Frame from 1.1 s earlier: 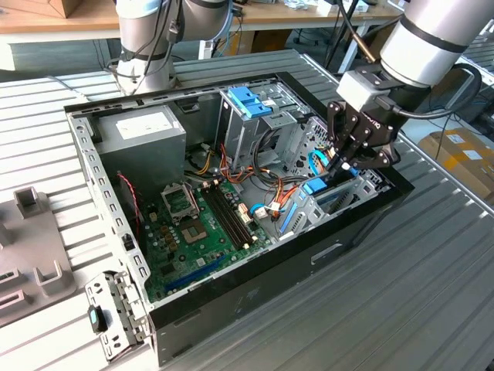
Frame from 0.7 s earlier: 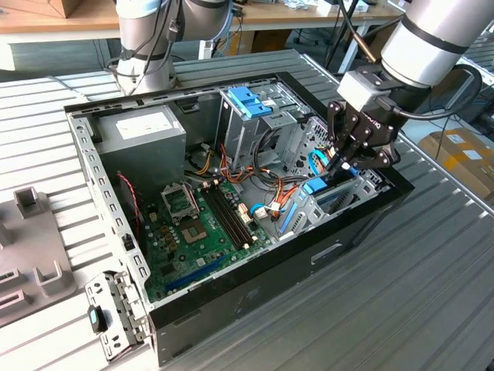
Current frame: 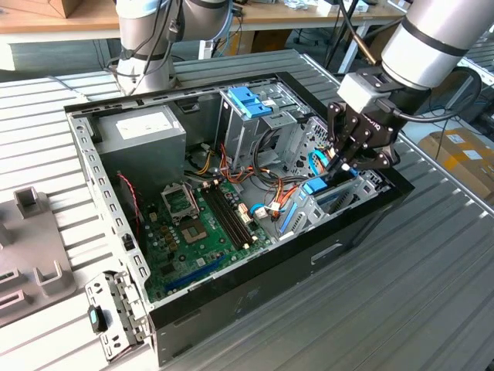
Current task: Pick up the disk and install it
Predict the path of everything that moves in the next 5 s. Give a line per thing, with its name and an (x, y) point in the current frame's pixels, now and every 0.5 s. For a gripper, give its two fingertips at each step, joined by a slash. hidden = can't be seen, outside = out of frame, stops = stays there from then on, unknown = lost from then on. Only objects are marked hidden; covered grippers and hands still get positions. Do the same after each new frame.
gripper: (335, 170)/(337, 173) (334, 170)/(337, 173) (334, 170)/(337, 174) (333, 169)/(338, 175) (337, 163)/(342, 169) (340, 156)/(346, 162) (344, 157)/(344, 158) (345, 158)/(345, 158) (342, 162)/(343, 162) (340, 166)/(340, 166) (338, 168)/(338, 168)

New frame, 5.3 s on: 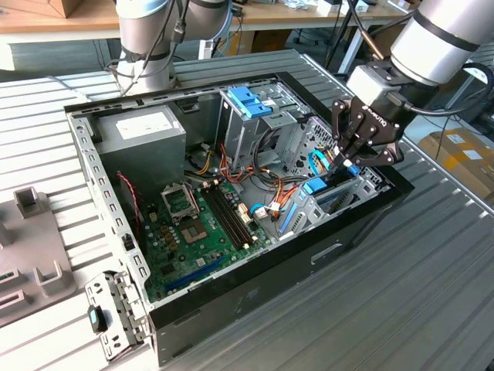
gripper: (337, 169)/(338, 170) (336, 172)/(336, 172) (337, 172)/(337, 172) (340, 169)/(340, 169) (344, 166)/(344, 166) (350, 164)/(350, 164) (355, 161)/(355, 162) (358, 159)/(359, 159) (362, 156)/(362, 156) stops

